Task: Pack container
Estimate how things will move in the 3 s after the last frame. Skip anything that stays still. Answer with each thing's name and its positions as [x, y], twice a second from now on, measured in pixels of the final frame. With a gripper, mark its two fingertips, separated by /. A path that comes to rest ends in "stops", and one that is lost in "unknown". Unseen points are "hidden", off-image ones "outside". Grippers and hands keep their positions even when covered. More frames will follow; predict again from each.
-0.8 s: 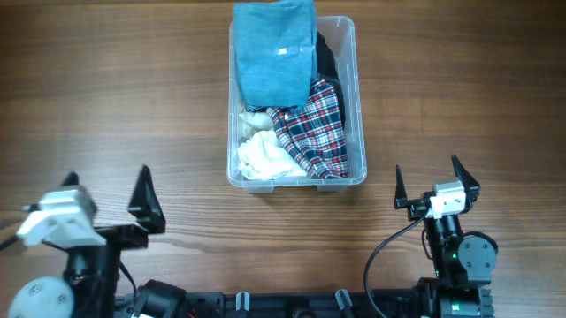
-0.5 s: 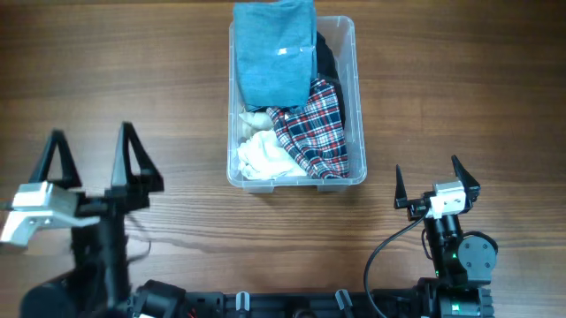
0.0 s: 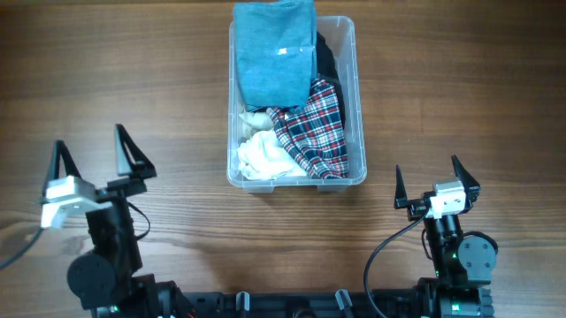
robot's left gripper: [59, 140]/[116, 125] [96, 164]/[152, 154] [126, 172]/[175, 166] stops

